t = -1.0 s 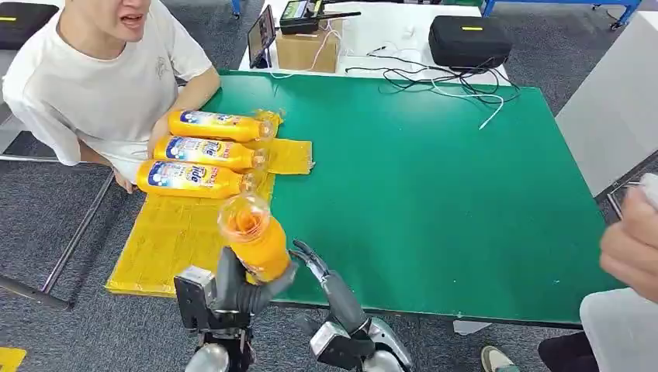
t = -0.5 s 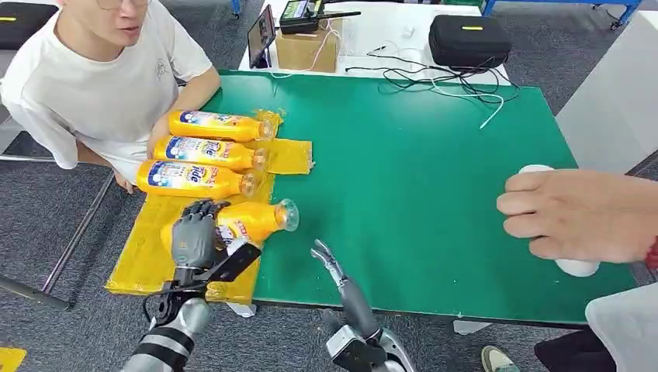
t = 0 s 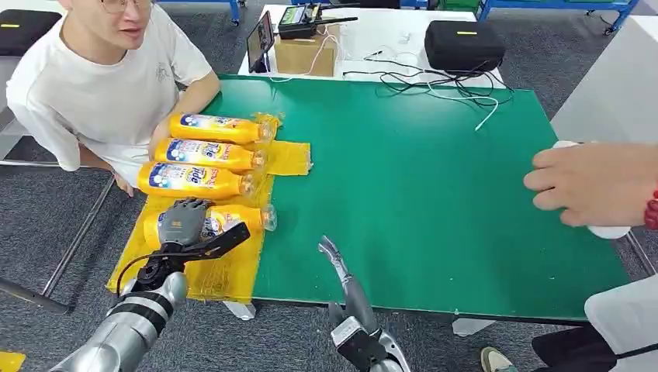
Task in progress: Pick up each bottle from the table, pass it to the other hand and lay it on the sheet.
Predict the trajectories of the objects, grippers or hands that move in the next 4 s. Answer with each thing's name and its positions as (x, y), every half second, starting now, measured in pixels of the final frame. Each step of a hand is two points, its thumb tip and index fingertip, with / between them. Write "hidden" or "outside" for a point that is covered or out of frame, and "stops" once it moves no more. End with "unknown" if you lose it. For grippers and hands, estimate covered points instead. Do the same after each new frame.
left robot hand: (216, 230)/(209, 201) (236, 234)/(216, 191) (255, 239)/(224, 180) (262, 224)/(211, 163) (288, 245)/(243, 185) (308, 267)/(268, 202) (297, 263)/(240, 207) (297, 259)/(241, 204) (289, 246)/(226, 192)
right robot hand: (333, 305)/(321, 242) (337, 304)/(326, 241) (341, 302)/(331, 241) (350, 301)/(347, 238) (384, 288)/(398, 223) (391, 289)/(411, 220) (366, 284)/(402, 216) (345, 262)/(392, 204) (331, 277)/(370, 211)
seated person's left hand (image left): (138, 183)/(133, 196) (138, 182)/(133, 195) (138, 180)/(134, 193) (138, 179)/(134, 192) (138, 182)/(135, 194) (131, 139)/(134, 153) (162, 98)/(167, 127) (167, 95)/(168, 116) (167, 94)/(173, 111)
seated person's right hand (image right): (166, 142)/(151, 159) (166, 140)/(152, 157) (166, 138)/(153, 156) (167, 136)/(155, 153) (167, 134)/(155, 150) (168, 128)/(158, 142) (170, 123)/(159, 138) stops

